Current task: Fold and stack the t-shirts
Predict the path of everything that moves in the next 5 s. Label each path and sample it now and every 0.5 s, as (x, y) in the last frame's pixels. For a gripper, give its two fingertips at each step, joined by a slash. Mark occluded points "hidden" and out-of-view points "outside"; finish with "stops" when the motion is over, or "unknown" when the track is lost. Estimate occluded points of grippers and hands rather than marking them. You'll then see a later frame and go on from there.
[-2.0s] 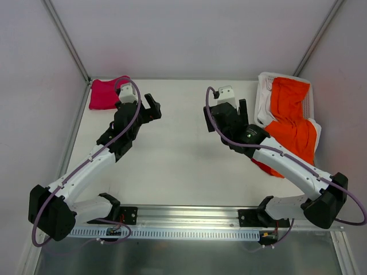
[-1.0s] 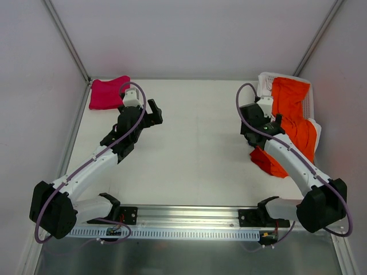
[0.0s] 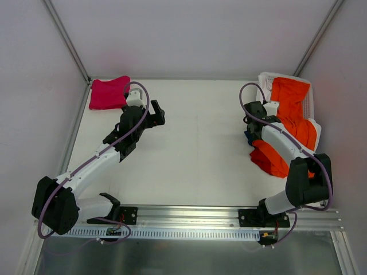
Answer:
orange t-shirt: (287, 128) (287, 128) (287, 128) (287, 128) (287, 128) (286, 128) (250, 122) (221, 137) (221, 149) (220, 163) (221, 166)
robot's left gripper: (144, 114)/(163, 111) (144, 114)/(164, 112) (144, 114)/(164, 112) (145, 114)/(164, 112) (144, 114)/(164, 112) (145, 115)/(164, 113) (142, 114)/(161, 111) (109, 116)/(132, 110) (114, 104)/(135, 98) (135, 106)/(152, 99) (181, 137)/(196, 132)
robot's right gripper: (269, 137)/(269, 137) (263, 128)/(263, 128) (240, 118)/(260, 121) (253, 127)/(271, 131) (267, 132)/(271, 133) (265, 129)/(265, 129) (194, 112)/(194, 112) (156, 147)/(156, 147) (172, 188)/(172, 188) (232, 189)/(232, 189) (241, 181)/(241, 181)

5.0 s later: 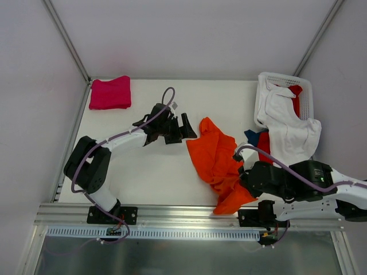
orange t-shirt: (221, 166) (223, 166) (224, 166) (223, 164) (215, 144) (181, 136) (169, 158) (182, 171) (179, 162) (181, 147) (181, 140)
robot's left gripper: (182, 140)/(196, 135) (179, 149)/(192, 144) (192, 142)/(196, 140) (189, 138)/(189, 138) (145, 84)/(146, 84) (93, 91)/(93, 91) (57, 100)/(57, 100) (116, 93)/(117, 92) (128, 105)/(129, 104) (133, 89)/(133, 89) (123, 85)/(137, 76)
robot's right gripper: (241, 181)/(241, 181) (246, 177)/(246, 177) (247, 176)/(247, 176) (249, 171)/(249, 171) (253, 143)/(253, 143) (285, 112)/(285, 112) (284, 122)/(284, 122) (236, 104)/(236, 104) (217, 111)/(217, 111) (205, 85)/(205, 85) (210, 84)/(226, 82)

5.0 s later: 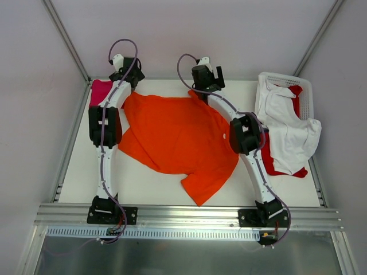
robot's left gripper: (124, 87)/(137, 77) (114, 81)/(130, 69) (118, 151)/(128, 138) (121, 150)/(128, 138) (116, 153)/(122, 143) (117, 149)/(121, 144) (119, 146)/(119, 145) (110, 156)/(111, 155) (106, 171)/(107, 170) (101, 184)/(109, 167) (104, 168)/(114, 151)
robot's right gripper: (207, 84)/(223, 81) (216, 90)/(234, 90) (216, 122)/(235, 122) (219, 127)/(239, 127) (221, 131)/(241, 131) (222, 131)/(242, 131) (225, 133)/(245, 134) (225, 134)/(245, 135) (226, 137)/(247, 137) (230, 142)/(251, 143) (221, 141)/(242, 142)

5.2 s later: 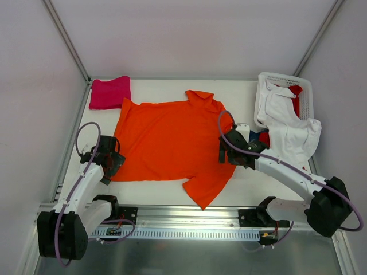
orange t-shirt: (177, 144) (177, 144) (177, 144) (177, 144) (177, 144) (177, 144) (177, 143) (177, 138) (177, 133) (177, 130) (177, 129)
robot's left gripper: (110, 178)/(120, 163) (114, 182)/(125, 168) (115, 181)/(126, 168) (116, 181)/(127, 169) (116, 183)/(125, 172) (119, 179)/(123, 173) (121, 175)/(122, 174) (122, 162)/(123, 161) (124, 143)/(125, 142) (129, 141)/(129, 140) (130, 134)/(131, 133)
robot's right gripper: (225, 158)/(246, 159) (218, 189)/(239, 188) (199, 194)/(217, 196) (203, 197)/(205, 197) (212, 196)/(212, 196) (217, 194)/(217, 194) (220, 193)/(220, 193) (222, 169)/(222, 169) (221, 147)/(221, 147) (217, 137)/(217, 137) (220, 127)/(220, 127)

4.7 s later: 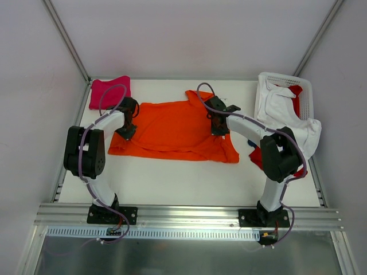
orange t-shirt: (177, 129) (177, 128) (177, 128) (177, 128) (178, 128) (182, 130) (185, 131) stops
robot's left gripper: (129, 139)/(130, 138) (130, 134)/(131, 134) (120, 139)/(132, 126) (110, 147)/(121, 131) (114, 160)/(126, 147) (113, 156)/(125, 143) (113, 153)/(125, 140) (119, 121)/(131, 108) (122, 122)/(133, 110) (123, 127)/(135, 115) (124, 128)/(135, 117)
robot's right gripper: (219, 134)/(219, 134) (221, 126)/(221, 126) (213, 127)/(231, 128) (218, 130)/(238, 131) (220, 151)/(220, 151) (224, 148)/(224, 148) (234, 157)/(246, 160) (213, 101)/(231, 105) (214, 93)/(228, 98) (207, 92)/(220, 98) (204, 99)/(216, 105)

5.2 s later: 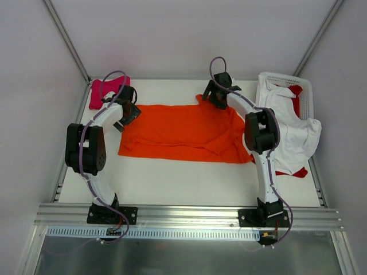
robot's left gripper: (124, 128)/(135, 117) (124, 128)/(135, 117) (125, 129)/(136, 118) (125, 127)/(136, 116) (113, 106)/(124, 95) (130, 106)/(141, 96) (136, 105)/(147, 96) (132, 109)/(142, 102) (131, 108)/(139, 102) (130, 106)/(135, 103) (132, 103)/(132, 103)
robot's right gripper: (205, 100)/(217, 106) (209, 99)/(220, 105) (213, 98)/(216, 100) (215, 102)/(215, 102) (218, 104)/(218, 104) (219, 105)/(219, 105) (221, 105)/(221, 105) stops

